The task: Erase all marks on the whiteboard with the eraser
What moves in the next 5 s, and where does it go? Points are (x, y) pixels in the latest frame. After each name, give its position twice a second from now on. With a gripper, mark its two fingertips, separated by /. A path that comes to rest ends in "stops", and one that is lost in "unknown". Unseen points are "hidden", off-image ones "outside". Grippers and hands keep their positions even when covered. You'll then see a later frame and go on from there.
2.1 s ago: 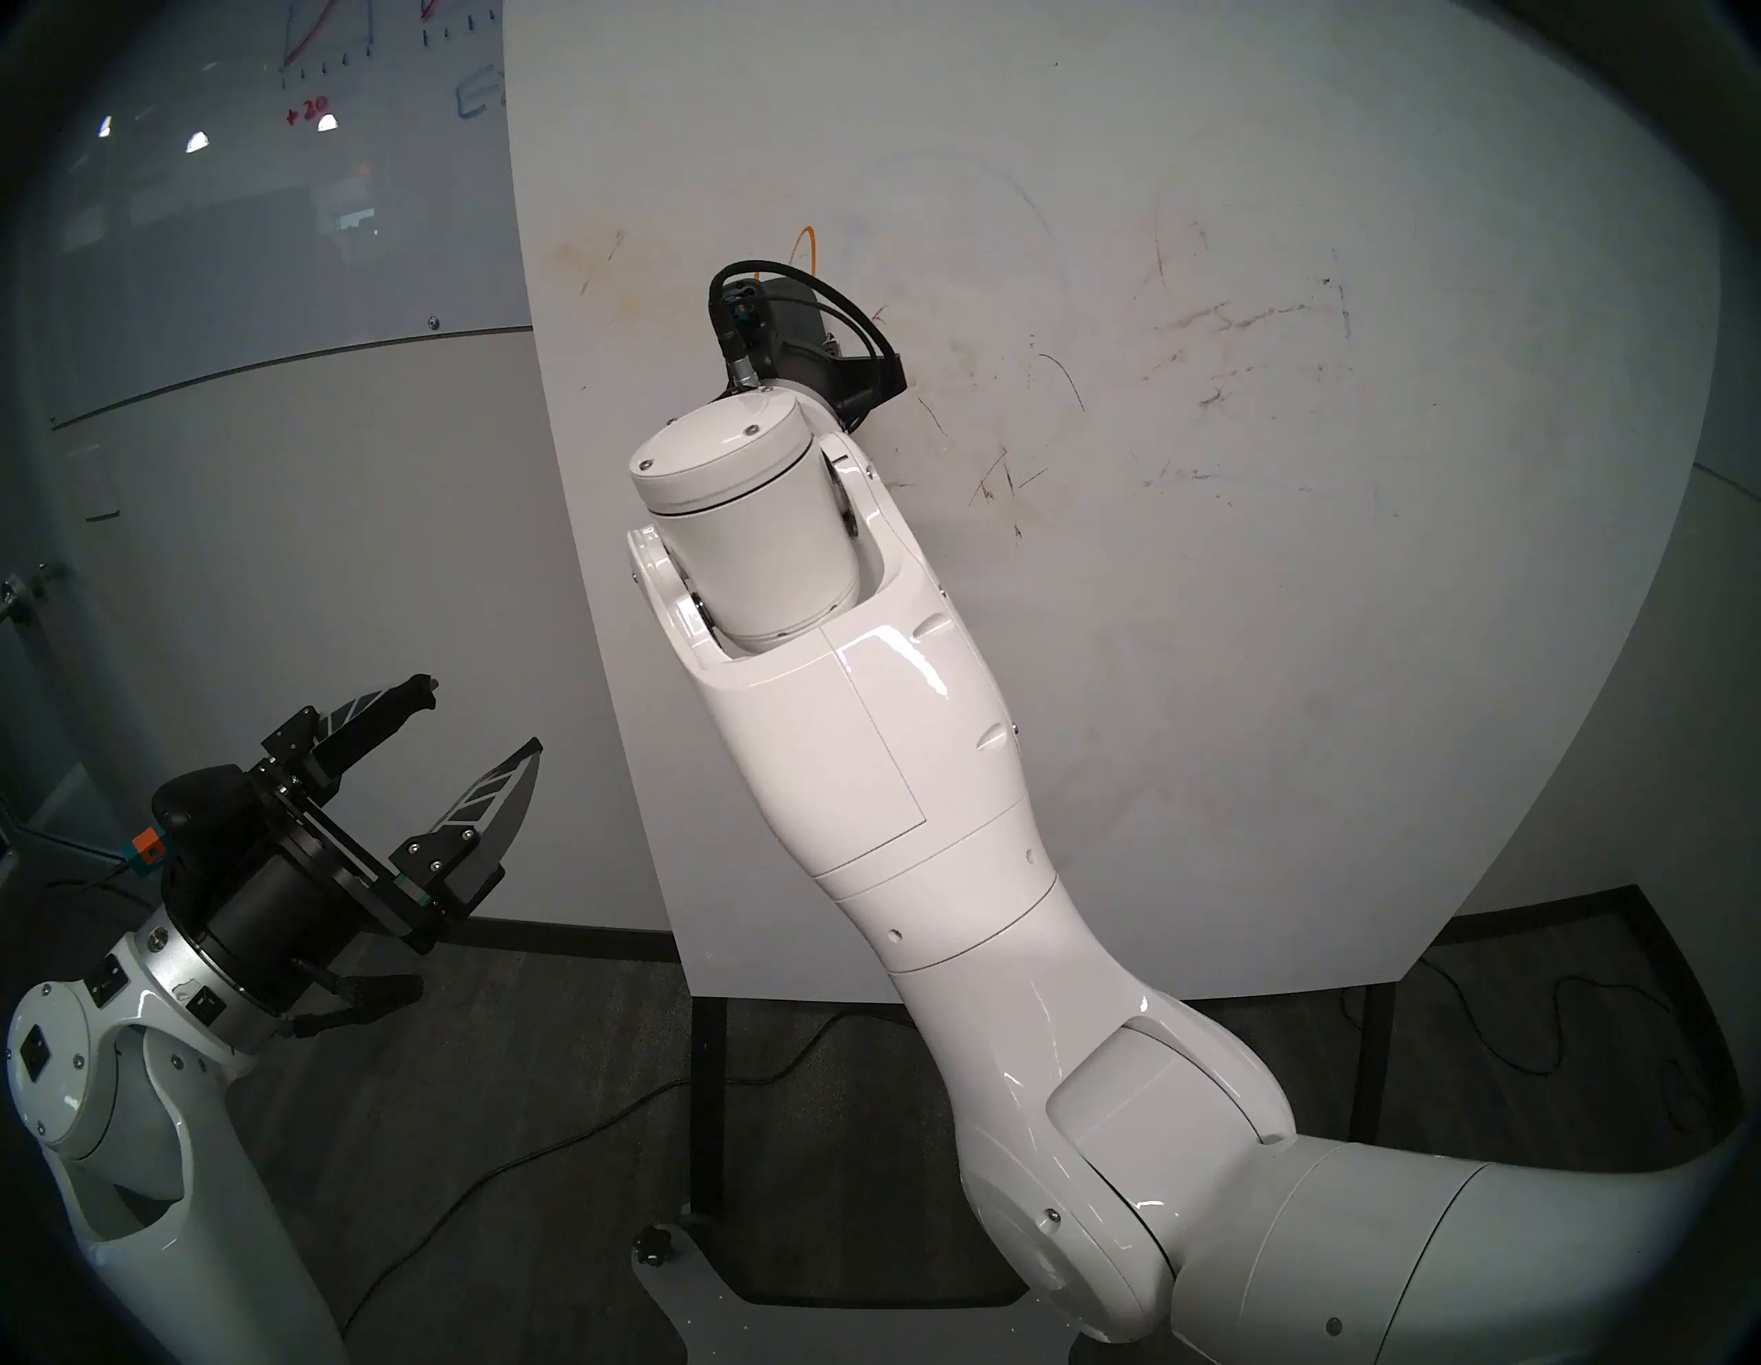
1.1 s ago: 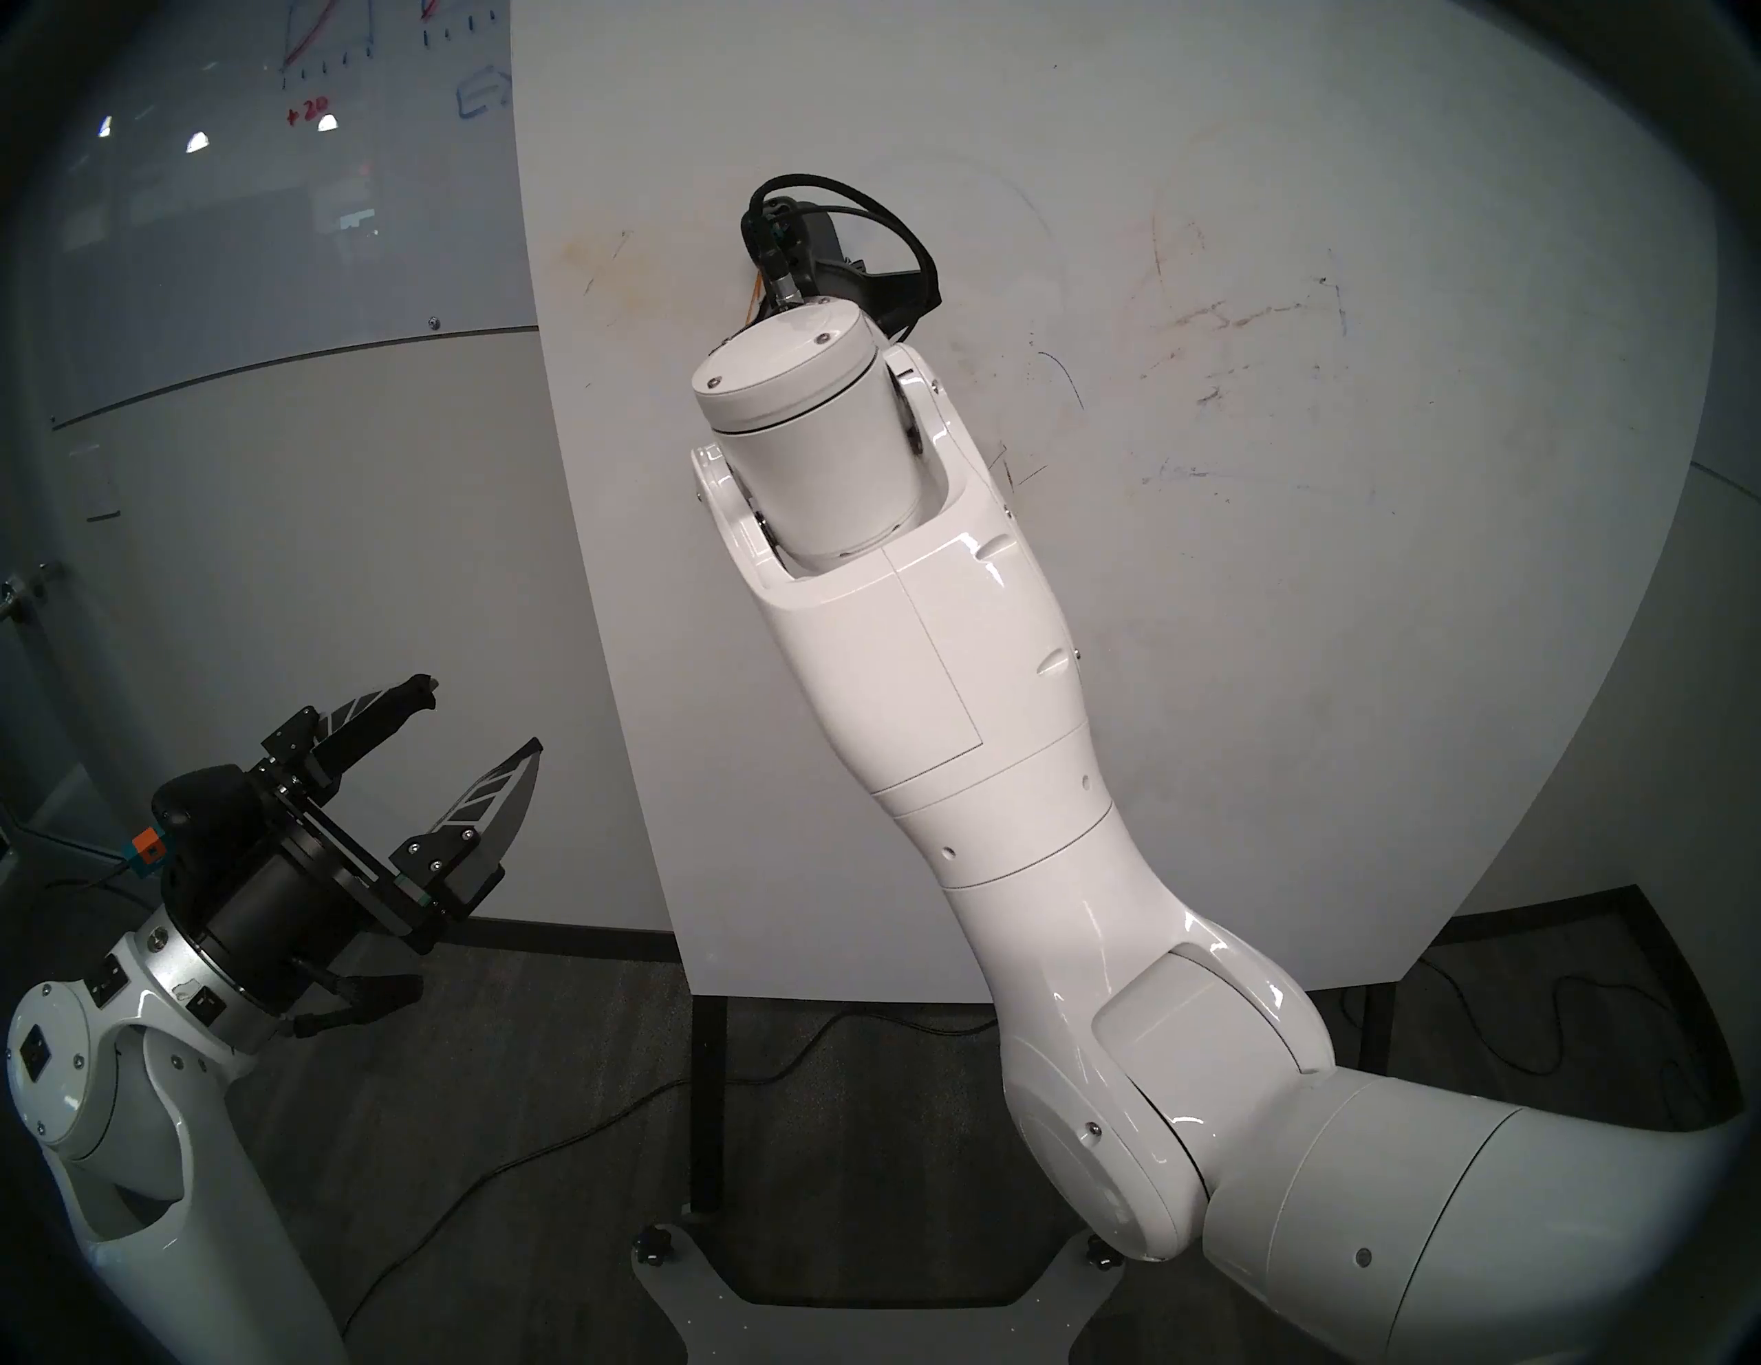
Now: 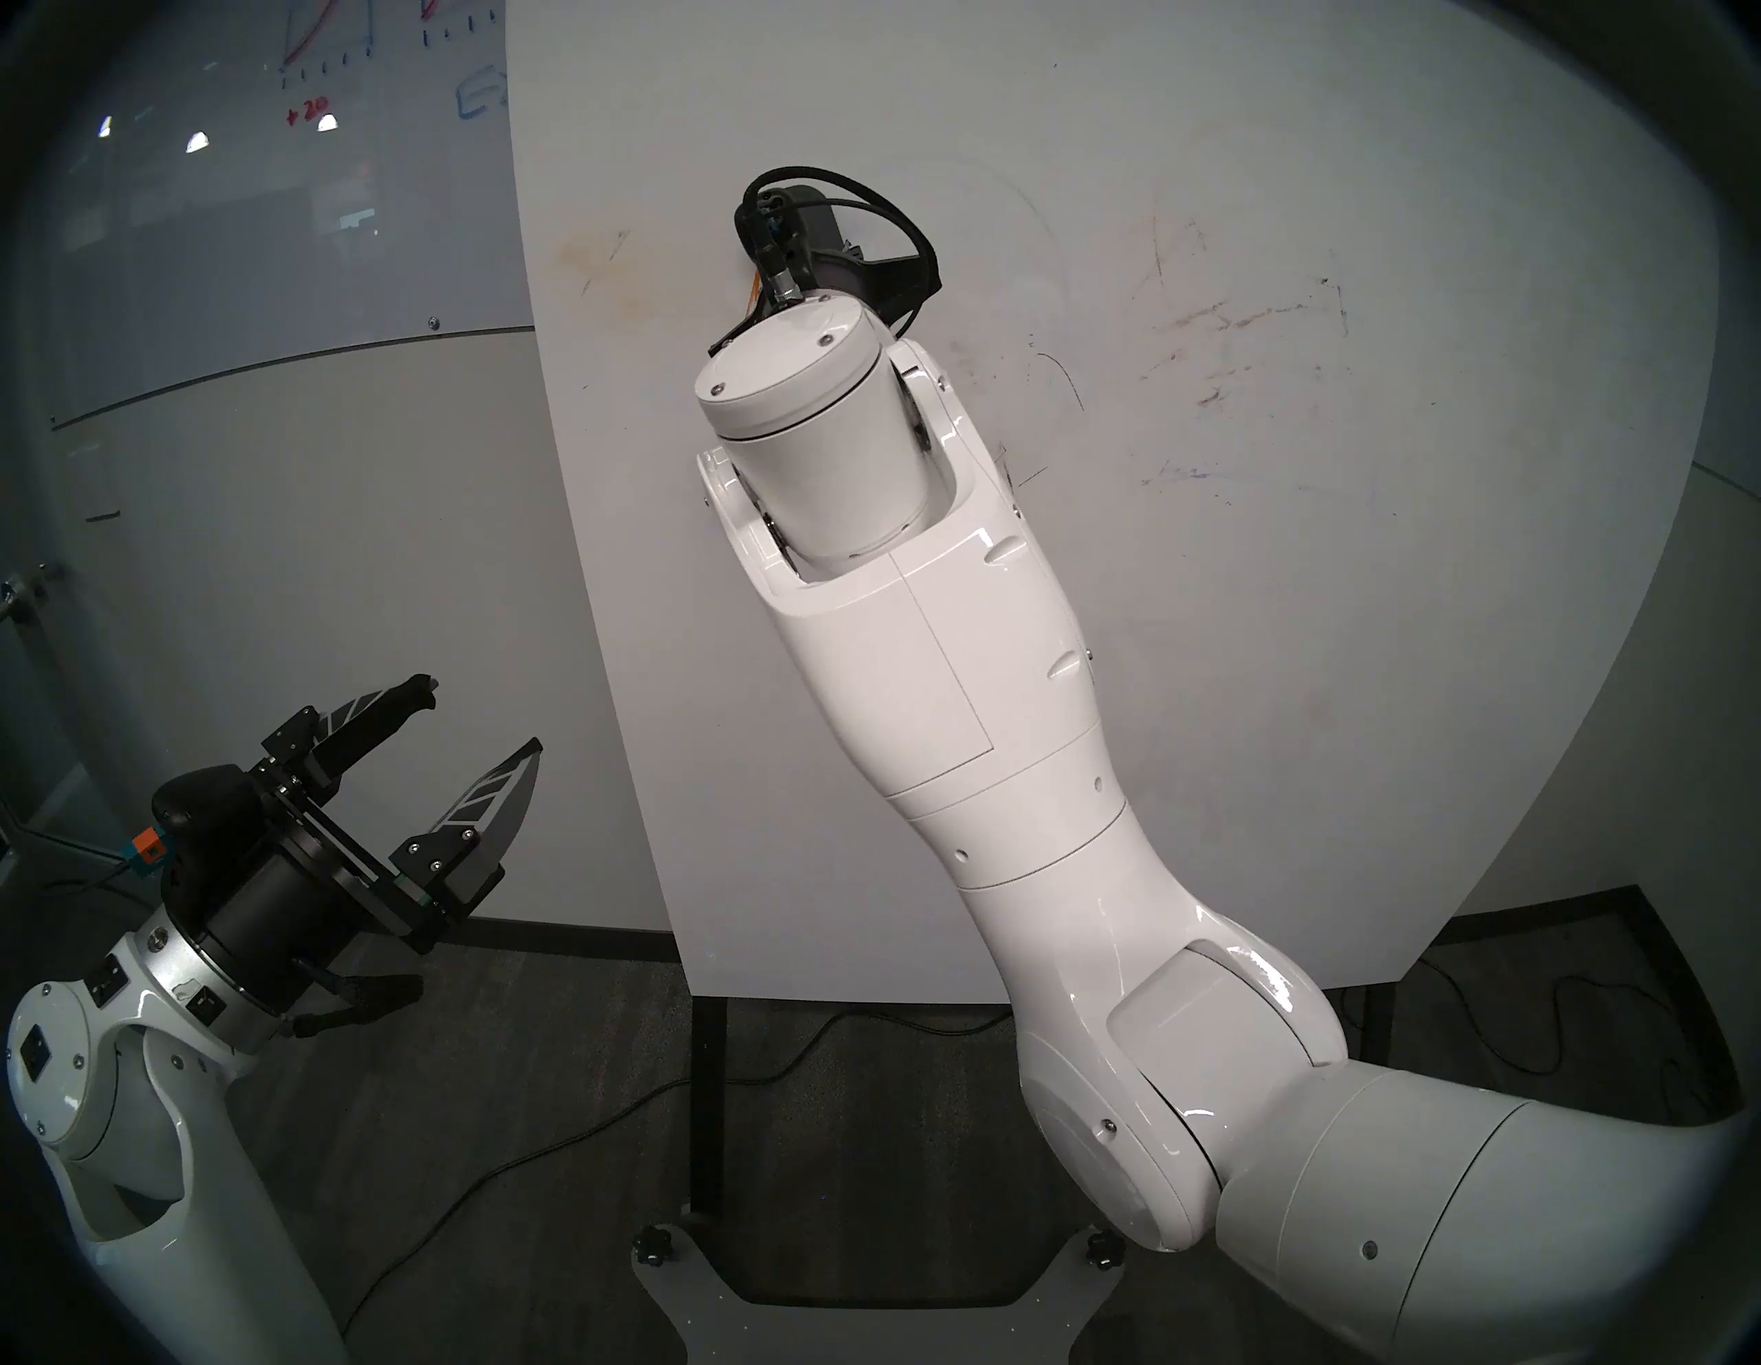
dark grey whiteboard eraser: (809, 267) (790, 319) (796, 357) (800, 373) hidden hidden hidden hidden hidden (803, 446) (790, 447)
robot's right gripper: (840, 255)/(809, 268) (816, 301)/(785, 315) (826, 366)/(796, 378) (833, 366)/(803, 377) (834, 367)/(802, 378) (837, 368)/(803, 374) (841, 367)/(807, 370) (844, 366)/(810, 370) (840, 379)/(806, 383) (836, 456)/(803, 460) (833, 477)/(799, 482)

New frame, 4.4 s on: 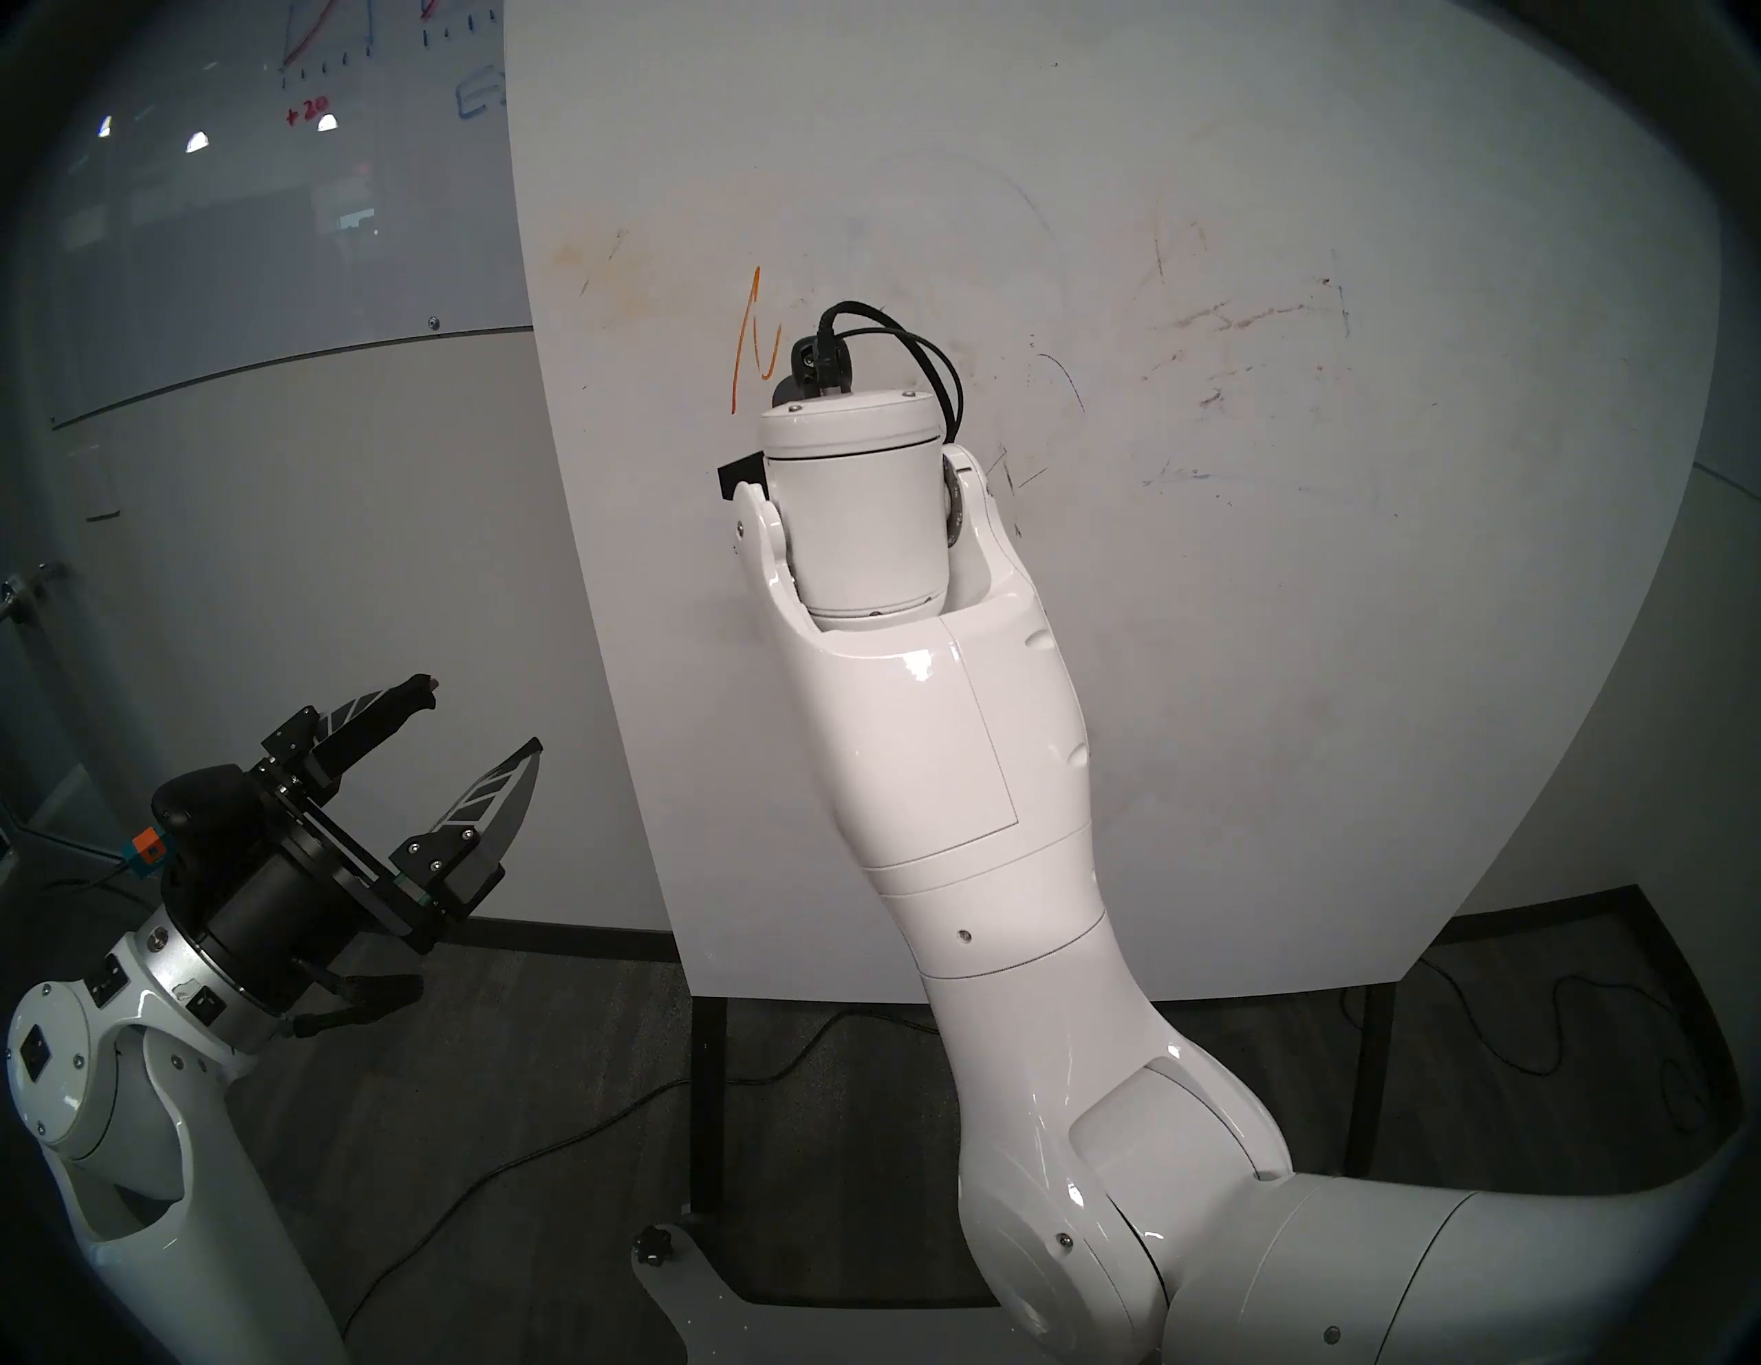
dark grey whiteboard eraser: (806, 446) (792, 447) (779, 449) (760, 413) (744, 368) (741, 357) (747, 369) (768, 411) (786, 436) (799, 451) (801, 451)
robot's right gripper: (837, 443)/(804, 446) (835, 479)/(801, 483) (811, 451)/(776, 458) (796, 412)/(760, 420) (783, 366)/(748, 375) (773, 344)/(737, 354) (782, 360)/(746, 369) (806, 405)/(772, 415) (826, 442)/(792, 451) stops

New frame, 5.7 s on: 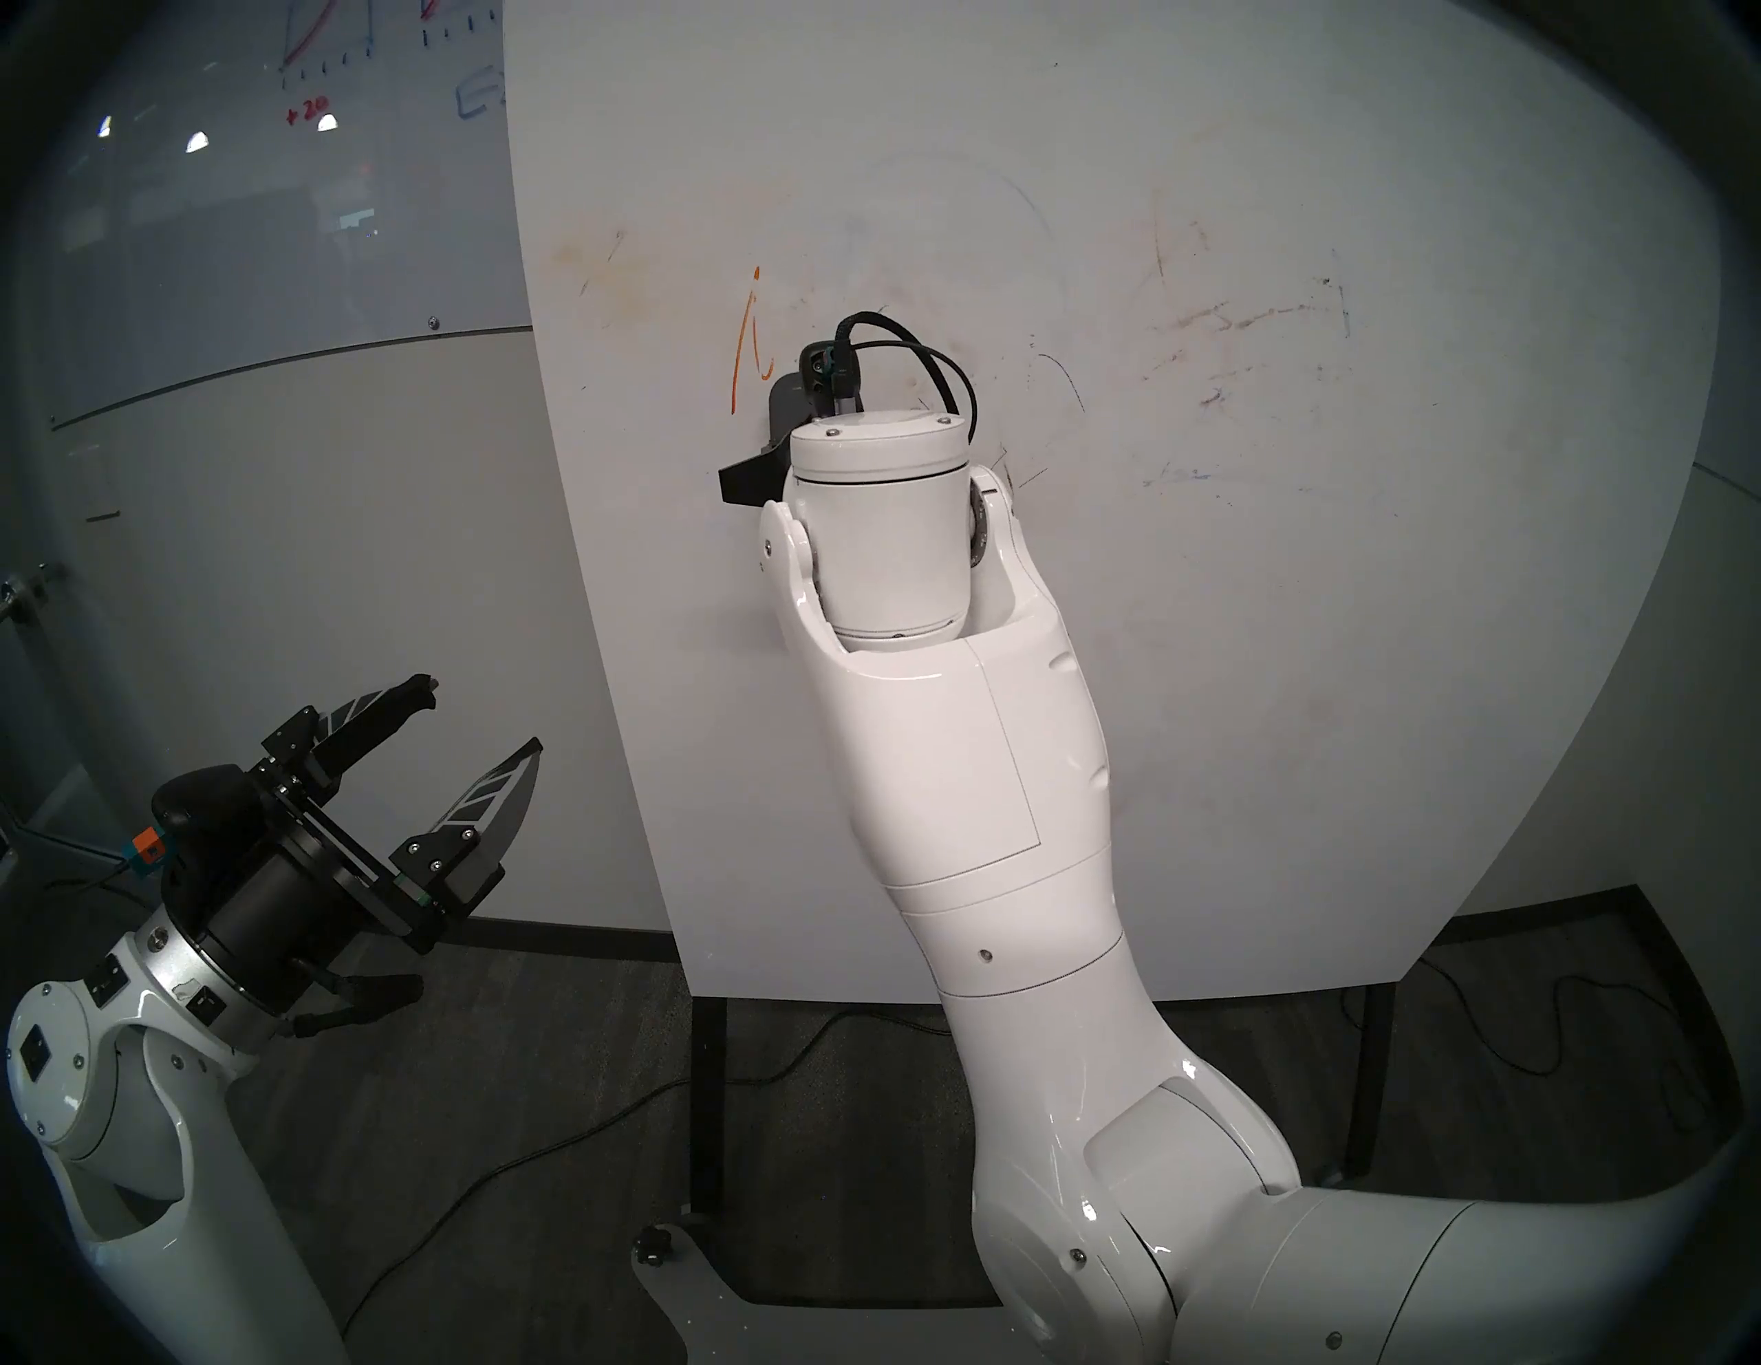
dark grey whiteboard eraser: (798, 449) (798, 450) (801, 450) (818, 452) (853, 462) stops
robot's right gripper: (830, 447)/(795, 450) (829, 443)/(776, 447) (846, 439)/(751, 445) (902, 414)/(805, 416) (976, 405)/(874, 398) (1029, 403)/(925, 392) (1133, 437)/(1034, 424) (1231, 459)/(1139, 445) (1224, 458)/(1141, 457) (1188, 491)/(1113, 512) (1181, 492)/(1104, 520)

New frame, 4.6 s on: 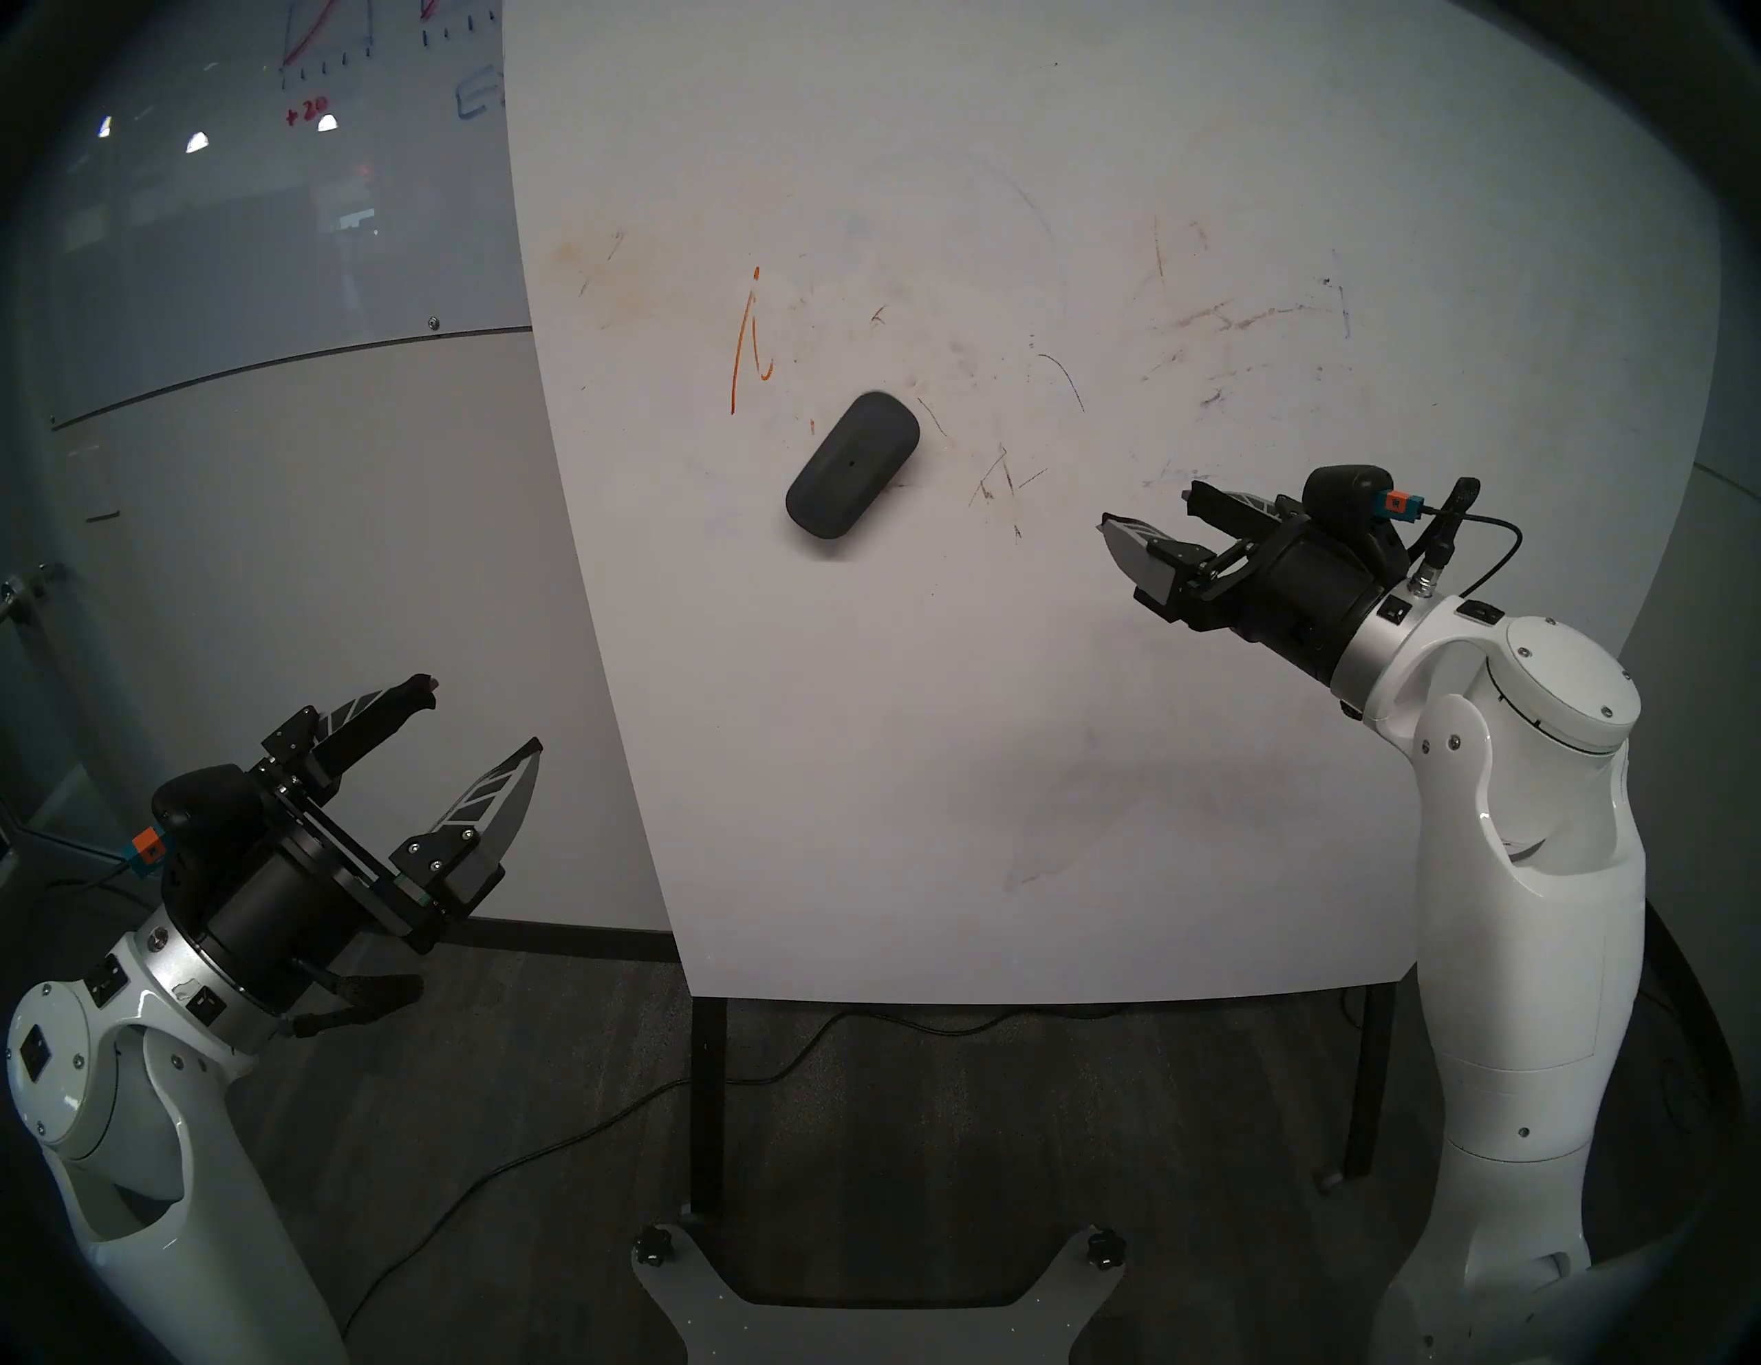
robot's left gripper: (438, 679)/(536, 736) (438, 679)/(536, 736) (438, 679)/(536, 736) (464, 668)/(562, 725) (539, 615)/(637, 671) (613, 555)/(708, 613) (676, 525)/(763, 589) (739, 491)/(822, 561) (759, 474)/(841, 544) (770, 475)/(850, 541) (791, 453)/(868, 520)

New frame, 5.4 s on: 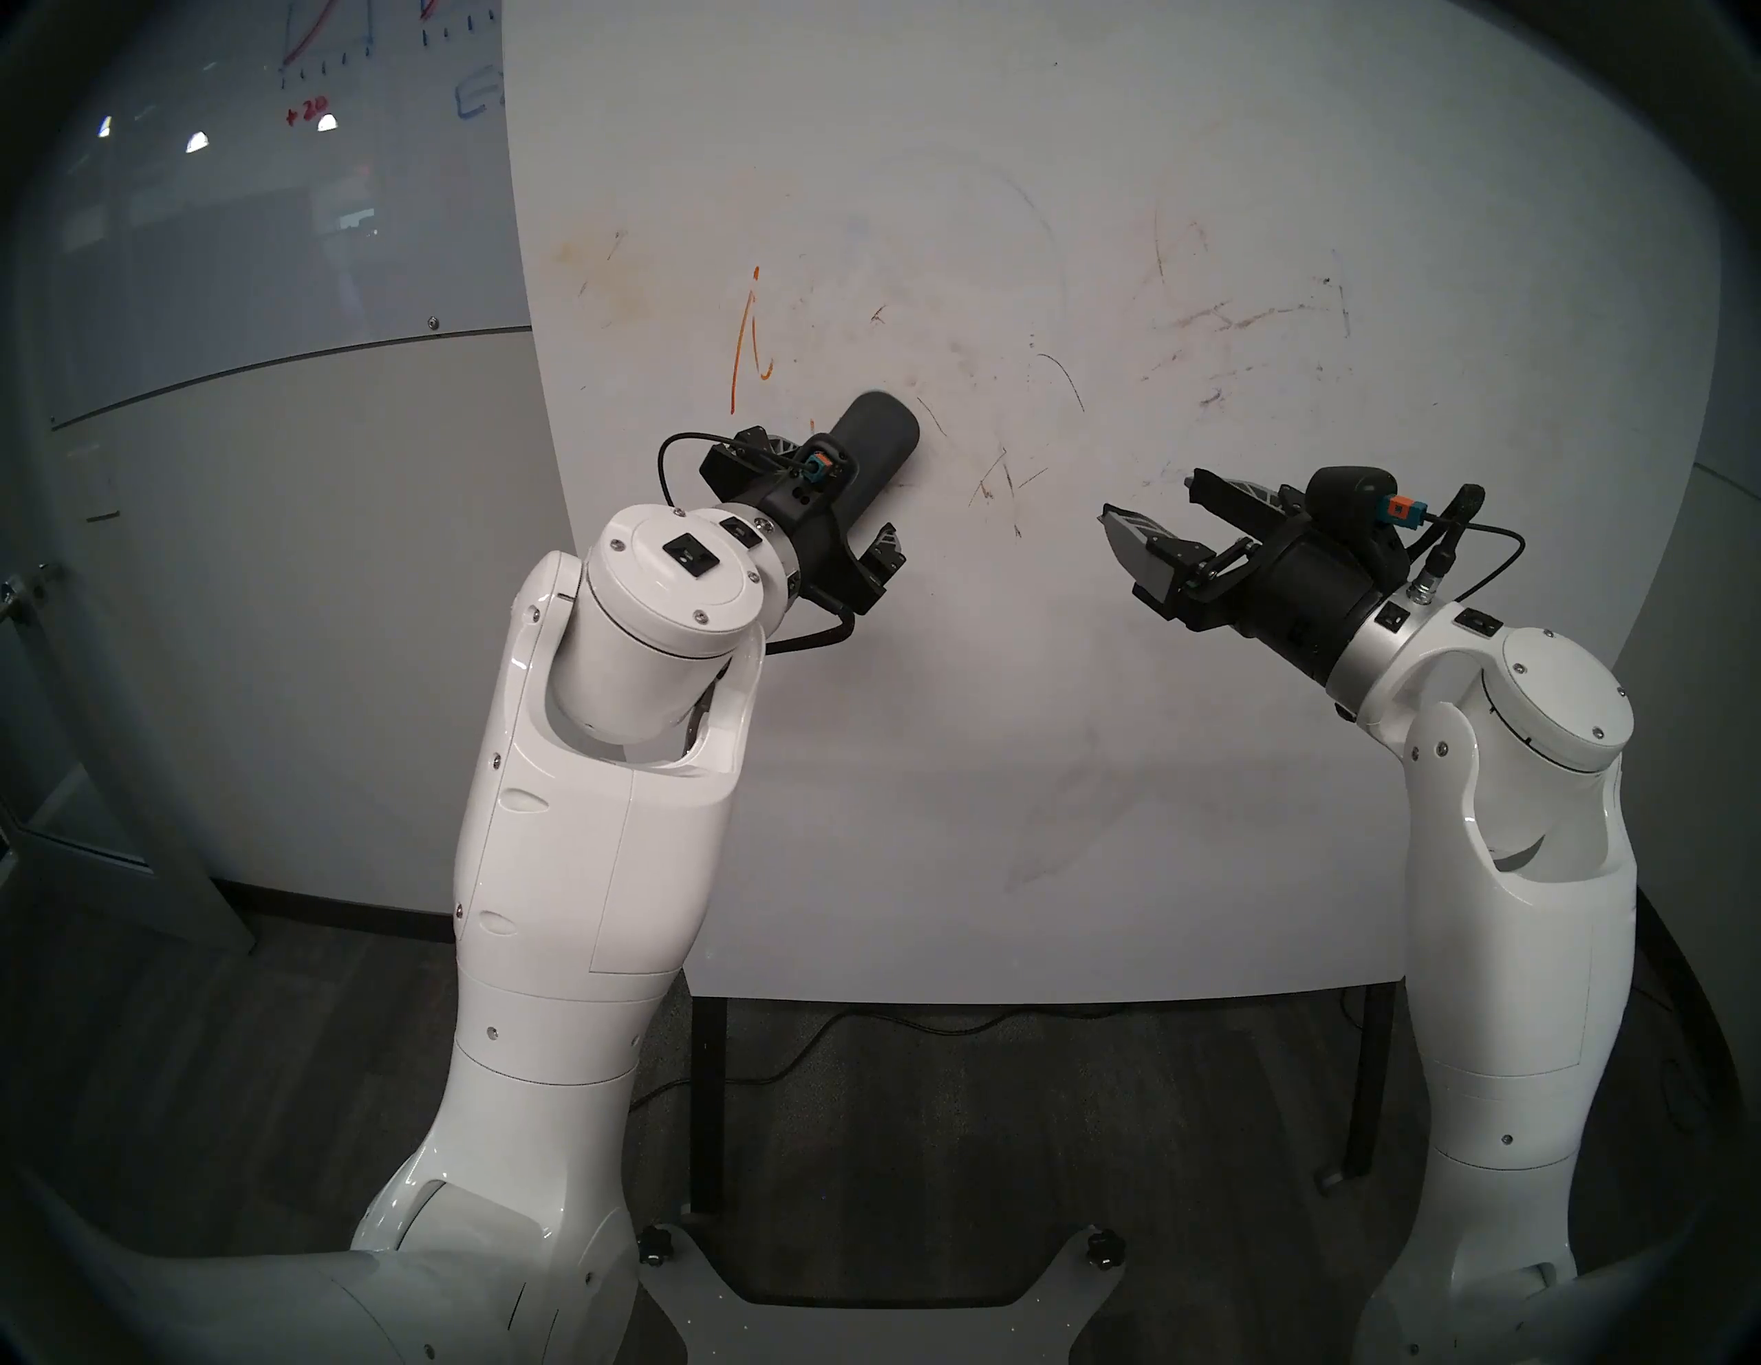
dark grey whiteboard eraser: (853, 462) (853, 462) (855, 465) (838, 454) (785, 429) (734, 413) (715, 414) (720, 403) (732, 374) (749, 314) (760, 272)
robot's left gripper: (814, 450)/(889, 517) (808, 447)/(882, 511) (819, 455)/(870, 500) (808, 454)/(854, 490) (747, 431)/(796, 462) (696, 422)/(748, 446) (679, 431)/(730, 450) (687, 419)/(737, 440) (698, 390)/(748, 412) (713, 330)/(766, 353) (725, 278)/(778, 301)

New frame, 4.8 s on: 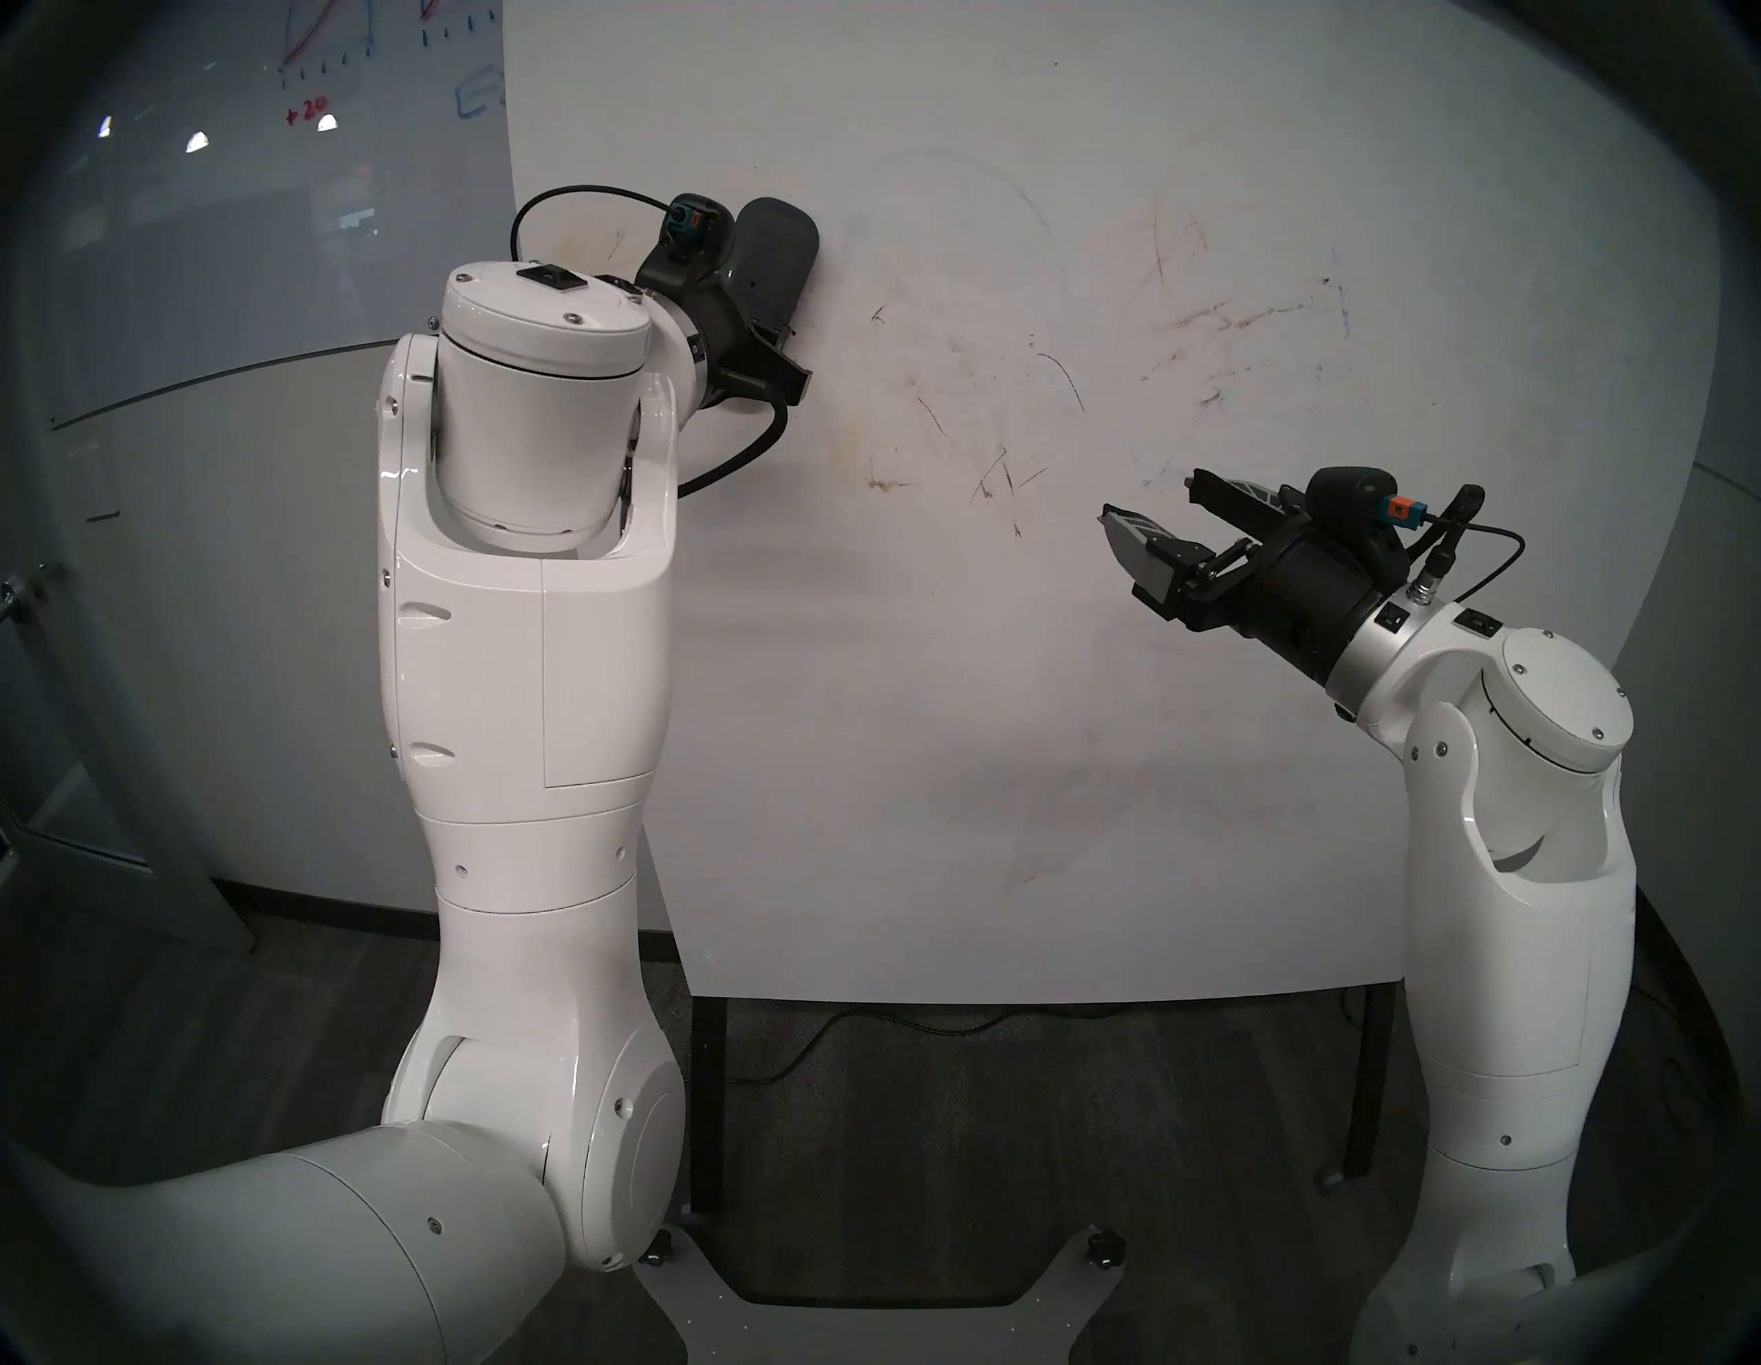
dark grey whiteboard eraser: (760, 278) (758, 271) (729, 372) (731, 399) (732, 421) (732, 421) (732, 421) (731, 420) (726, 414) (715, 410) (672, 422)
robot's left gripper: (722, 292)/(776, 314) (721, 281)/(775, 304) (694, 382)/(744, 402) (688, 430)/(713, 440) (715, 446)/(718, 447) (719, 430)/(722, 432) (703, 413)/(756, 436) (679, 419)/(773, 456) (688, 423)/(761, 450) (690, 418)/(743, 436) (643, 436)/(699, 449)

